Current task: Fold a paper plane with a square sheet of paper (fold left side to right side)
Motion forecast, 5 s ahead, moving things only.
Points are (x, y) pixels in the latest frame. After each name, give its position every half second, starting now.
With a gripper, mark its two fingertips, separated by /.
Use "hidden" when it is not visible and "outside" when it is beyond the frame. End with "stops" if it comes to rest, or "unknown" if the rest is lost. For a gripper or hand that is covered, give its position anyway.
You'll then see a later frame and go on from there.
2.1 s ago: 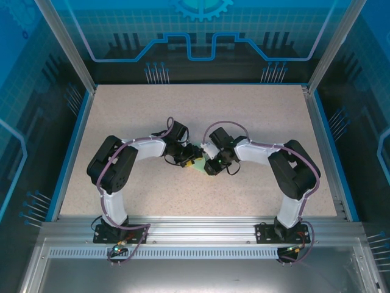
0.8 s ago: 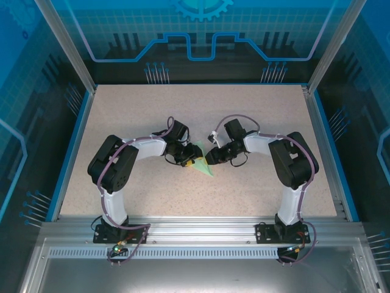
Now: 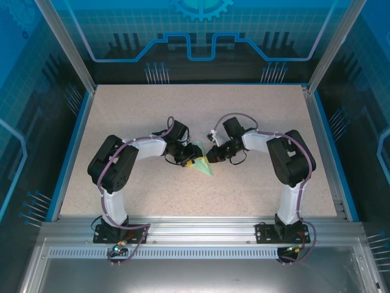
robot's left gripper: (193, 162)/(201, 158) (193, 162)/(201, 158) (193, 162)/(201, 158) (192, 158)/(200, 153) (198, 151)/(205, 147) (199, 154)/(205, 151) stops
robot's right gripper: (206, 161)/(206, 161) (208, 161)/(208, 161) (208, 162)/(208, 162) (208, 162)/(208, 162) (208, 162)/(208, 162) (208, 162)/(208, 162) (210, 159)/(212, 158) (204, 168)/(206, 168) (206, 172)/(208, 172) stops

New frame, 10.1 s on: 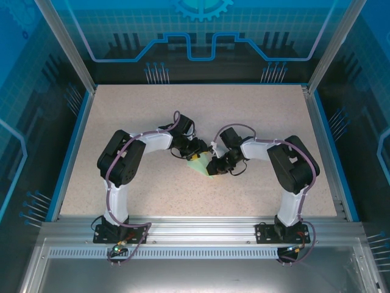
robot's left gripper: (199, 157)/(206, 153) (199, 157)/(206, 153) (199, 157)/(206, 153) (199, 157)/(206, 152) (198, 156)/(205, 152) (197, 156)/(205, 152) (196, 156)/(204, 151) (194, 155)/(203, 149) (190, 145)/(199, 138) (182, 136)/(191, 129) (182, 128)/(191, 123)

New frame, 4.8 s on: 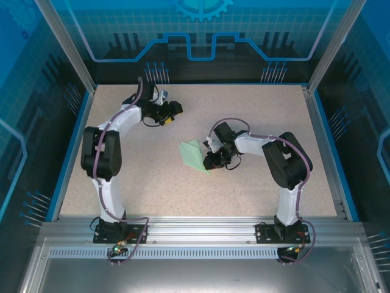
robot's left gripper: (174, 119)/(183, 113) (195, 147)/(204, 142) (196, 145)/(205, 141) (188, 141)/(197, 137) (191, 146)/(199, 142) stops
robot's right gripper: (206, 170)/(207, 169) (206, 170)/(208, 169) (206, 169)/(208, 169) (206, 170)/(208, 169) (206, 169)/(208, 169) (208, 168)/(209, 167) (199, 164)/(200, 165) (197, 165)/(198, 165) (203, 169)/(205, 169) (209, 173)/(210, 173) (216, 177)/(217, 177)

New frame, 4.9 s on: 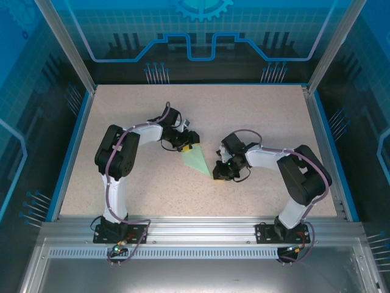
light green folded paper: (194, 156) (194, 156) (194, 156) (194, 156) (194, 156) (194, 156) (194, 156) (194, 156) (194, 156) (195, 157) (199, 147)
robot's left gripper: (191, 148)/(199, 144) (191, 148)/(199, 144) (191, 148)/(199, 144) (191, 148)/(199, 144) (191, 148)/(199, 144) (191, 148)/(199, 144) (192, 135)/(202, 130) (182, 144)/(192, 138) (188, 150)/(196, 145) (195, 147)/(199, 144) (198, 140)/(198, 140)
robot's right gripper: (214, 178)/(216, 179) (202, 166)/(204, 167) (198, 164)/(199, 164) (195, 160)/(197, 160) (198, 162)/(199, 163) (204, 173)/(206, 173) (209, 171)/(215, 171) (215, 157)/(226, 156) (215, 158)/(225, 158) (220, 156)/(229, 157) (224, 147)/(232, 150)

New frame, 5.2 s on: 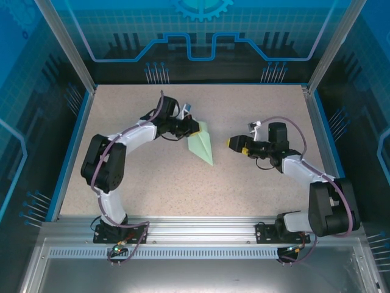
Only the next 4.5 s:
light green folded paper: (200, 141) (205, 130) (209, 119) (213, 111) (212, 120) (208, 138) (209, 145) (210, 145) (212, 146) (214, 147)
robot's left gripper: (201, 131)/(201, 130) (207, 97)/(207, 97) (211, 97)/(211, 96) (203, 105)/(210, 102) (161, 124)/(176, 121) (146, 133)/(163, 127) (151, 135)/(168, 130) (188, 142)/(201, 137) (204, 140)/(209, 137) (211, 141)/(211, 141)
robot's right gripper: (226, 143)/(236, 147) (227, 131)/(230, 134) (218, 126)/(219, 127) (221, 127)/(222, 127) (227, 136)/(228, 135) (220, 148)/(221, 147) (204, 167)/(216, 150) (229, 150)/(244, 150) (232, 151)/(241, 155) (228, 140)/(237, 144)

